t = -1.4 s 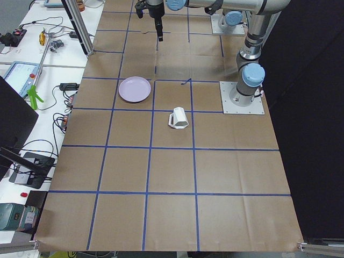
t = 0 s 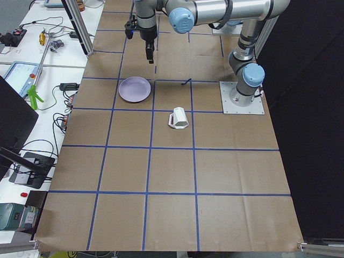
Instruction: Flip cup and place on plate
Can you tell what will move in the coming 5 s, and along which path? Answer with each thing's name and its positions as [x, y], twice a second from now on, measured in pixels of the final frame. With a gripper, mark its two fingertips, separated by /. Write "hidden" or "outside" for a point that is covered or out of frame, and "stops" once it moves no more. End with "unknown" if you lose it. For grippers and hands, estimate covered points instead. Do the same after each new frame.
white faceted cup: [179, 118] [179, 118] [179, 118] [179, 118] [179, 118] [179, 118] [179, 118] [179, 118] [178, 116] [176, 108] [168, 94]
black robot gripper: [151, 63]/[151, 61] [169, 90]/[169, 87] [178, 103]/[178, 102] [181, 107]/[181, 109] [184, 110]/[184, 116] [183, 115]/[183, 121] [183, 117]/[183, 123] [182, 115]/[182, 122] [182, 114]/[182, 117] [180, 106]/[180, 108] [171, 91]/[171, 93]

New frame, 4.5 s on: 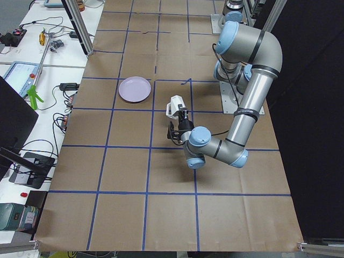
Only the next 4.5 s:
white faceted cup: [176, 108] [167, 93] [158, 80] [148, 71] [141, 71] [139, 78] [139, 83] stops
black robot gripper: [180, 105]/[180, 107] [170, 90]/[170, 92] [160, 76]/[160, 77] [150, 66]/[150, 65] [144, 65]/[144, 63] [141, 72]/[141, 70] [140, 77]/[140, 75] [139, 80]/[139, 76] [144, 71]/[144, 67] [151, 55]/[151, 53]

